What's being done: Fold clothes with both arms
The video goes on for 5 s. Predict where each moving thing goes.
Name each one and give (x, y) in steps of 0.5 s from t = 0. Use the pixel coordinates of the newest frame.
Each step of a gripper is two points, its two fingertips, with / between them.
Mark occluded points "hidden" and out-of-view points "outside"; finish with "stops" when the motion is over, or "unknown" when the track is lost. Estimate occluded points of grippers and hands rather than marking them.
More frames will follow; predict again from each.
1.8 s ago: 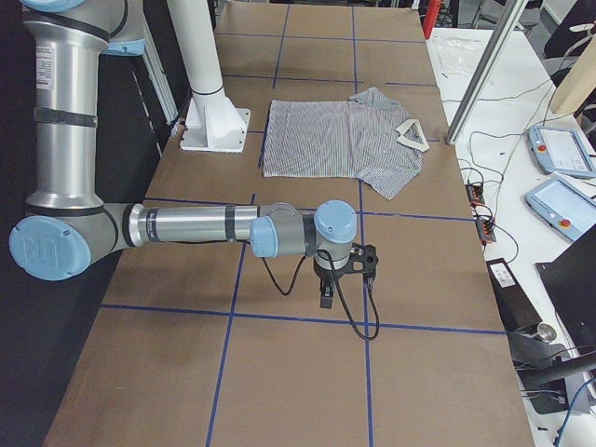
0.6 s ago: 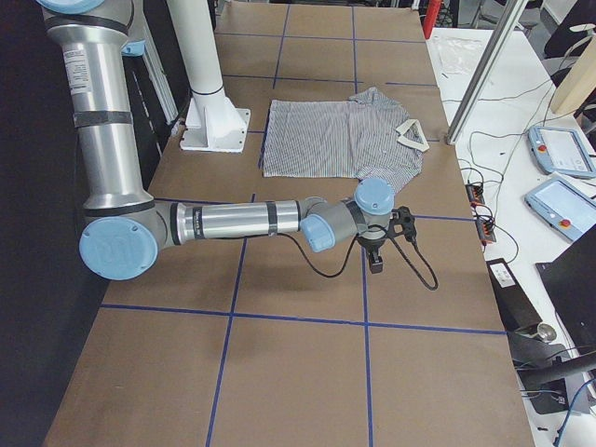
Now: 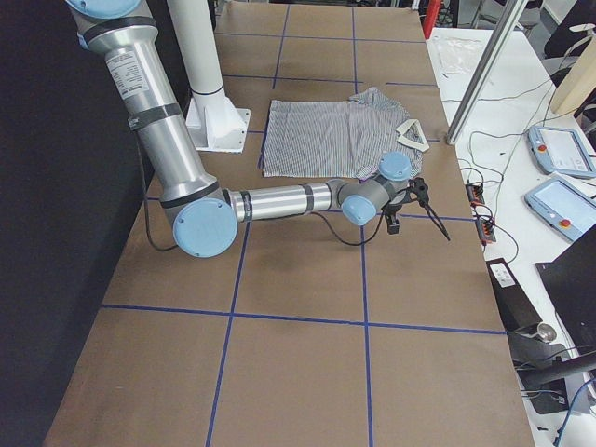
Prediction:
robot's left gripper: outside/(359, 7) (370, 10)/(365, 18) (370, 15)/(365, 22) (369, 16)/(365, 22) (370, 15)/(365, 22) (370, 15)/(365, 22) (369, 15)/(365, 22) (369, 15)/(365, 22) (369, 16)/(366, 22) (373, 27)/(371, 35) (371, 57)/(372, 64)
robot's right gripper: (384, 207)/(390, 231) (384, 179)/(387, 199) (386, 180)/(389, 198) (390, 185)/(393, 202) (390, 189)/(393, 201) (391, 192)/(391, 194) (394, 170)/(394, 171) (386, 143)/(386, 144) (388, 141)/(389, 142) (377, 130)/(380, 144) (346, 135)/(347, 153)

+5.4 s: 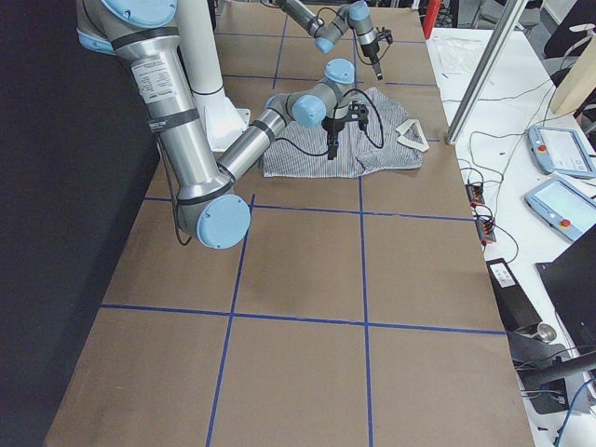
robot's left gripper: (376, 72)/(379, 81) (373, 84)/(376, 93) (372, 86)/(375, 94) (374, 90)/(375, 94) (378, 91)/(378, 91) (380, 109)/(380, 109) (382, 115)/(383, 117) (369, 108)/(376, 113) (336, 92)/(340, 99) (316, 80)/(318, 88) (314, 78)/(316, 86)
robot's right gripper: (329, 139)/(331, 159) (325, 139)/(325, 158) (323, 137)/(323, 156) (323, 137)/(323, 156) (323, 138)/(323, 157) (323, 139)/(323, 159) (323, 140)/(323, 159) (318, 143)/(318, 161) (302, 141)/(300, 158) (290, 149)/(287, 166) (281, 162)/(278, 179)

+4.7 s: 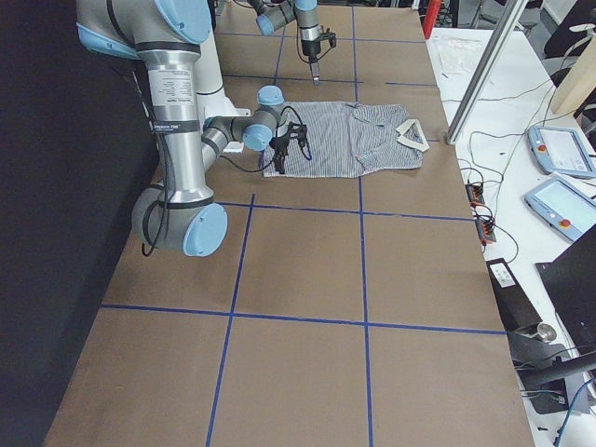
robot's left gripper: (314, 78)/(316, 86) (314, 78)/(315, 86) (313, 78)/(315, 86) (313, 79)/(315, 87) (313, 79)/(315, 87) (314, 79)/(315, 87) (304, 82)/(307, 91) (275, 92)/(281, 102) (268, 98)/(274, 108) stops
robot's right gripper: (285, 156)/(283, 173) (277, 164)/(274, 181) (269, 165)/(266, 181) (267, 168)/(264, 182) (266, 171)/(265, 178) (266, 173)/(266, 174) (268, 169)/(268, 169) (270, 166)/(270, 166) (272, 161)/(272, 162) stops

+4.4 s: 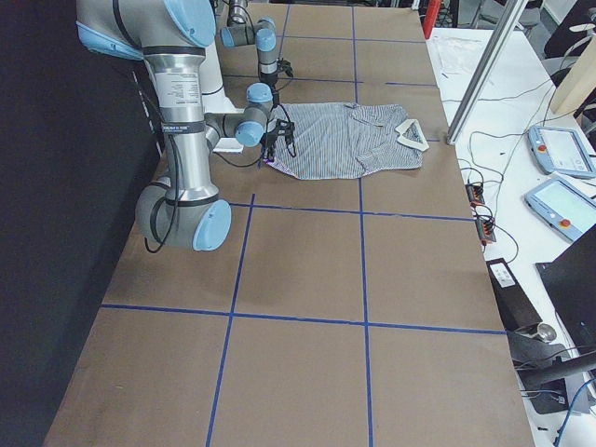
striped polo shirt: (343, 140) (343, 140) (343, 140) (343, 139) (343, 138) (333, 136) (319, 135) (327, 134) (335, 134) (342, 135) (348, 135)
robot's left gripper: (268, 97)/(274, 108) (268, 98)/(274, 108) (269, 101)/(273, 108) (270, 104)/(271, 106) (270, 101)/(270, 101) (264, 91)/(264, 91) (247, 74)/(247, 74) (264, 73)/(264, 73) (295, 63)/(295, 63) (326, 72)/(326, 72) (352, 83)/(352, 83)
robot's right gripper: (272, 161)/(272, 161) (273, 160)/(272, 160) (273, 159)/(273, 159) (273, 159)/(273, 159) (273, 157)/(272, 158) (260, 148)/(259, 149) (245, 142)/(245, 142) (275, 137)/(275, 138) (314, 142)/(314, 142) (346, 143)/(346, 143) (375, 150)/(375, 150)

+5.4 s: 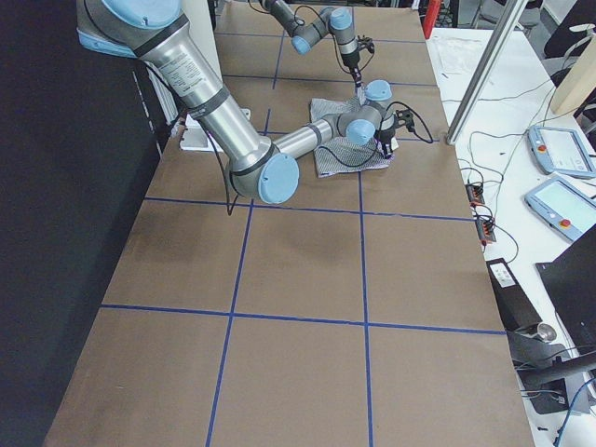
striped polo shirt: (352, 136) (352, 136) (353, 136) (354, 136) (354, 136) (354, 136) (351, 138) (345, 142) (338, 147) (327, 150) (313, 153)
robot's left gripper: (358, 87)/(358, 88) (359, 88)/(359, 88) (362, 88)/(362, 88) (363, 87)/(363, 88) (361, 83)/(366, 90) (360, 78)/(366, 87) (360, 76)/(366, 85) (360, 76)/(366, 85) (360, 76)/(366, 84) (359, 74)/(365, 82) (352, 74)/(358, 82)
robot's right gripper: (387, 157)/(388, 157) (389, 160)/(390, 161) (389, 156)/(389, 157) (387, 155)/(387, 156) (377, 148)/(381, 163) (344, 157)/(348, 176) (330, 160)/(332, 176) (327, 170)/(328, 173) (309, 173)/(309, 173) (258, 167)/(258, 167) (237, 158)/(237, 162)

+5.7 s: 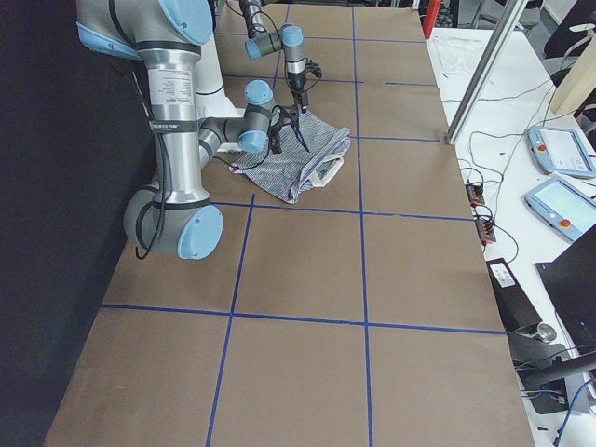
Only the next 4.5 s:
striped polo shirt: (293, 156) (293, 156) (293, 156) (299, 152) (307, 146) (315, 141) (324, 137) (334, 133) (342, 130) (342, 130)
robot's left gripper: (298, 106)/(304, 114) (300, 109)/(306, 116) (303, 109)/(308, 115) (303, 110)/(307, 116) (307, 111)/(307, 111) (339, 102)/(340, 102) (381, 105)/(382, 105) (393, 106)/(395, 108) (389, 90)/(395, 98) (365, 64)/(369, 72)
robot's right gripper: (278, 131)/(279, 151) (284, 130)/(285, 151) (284, 130)/(285, 150) (284, 129)/(285, 150) (284, 128)/(285, 149) (286, 129)/(286, 150) (288, 130)/(289, 151) (289, 131)/(290, 152) (293, 134)/(293, 153) (304, 126)/(304, 142)

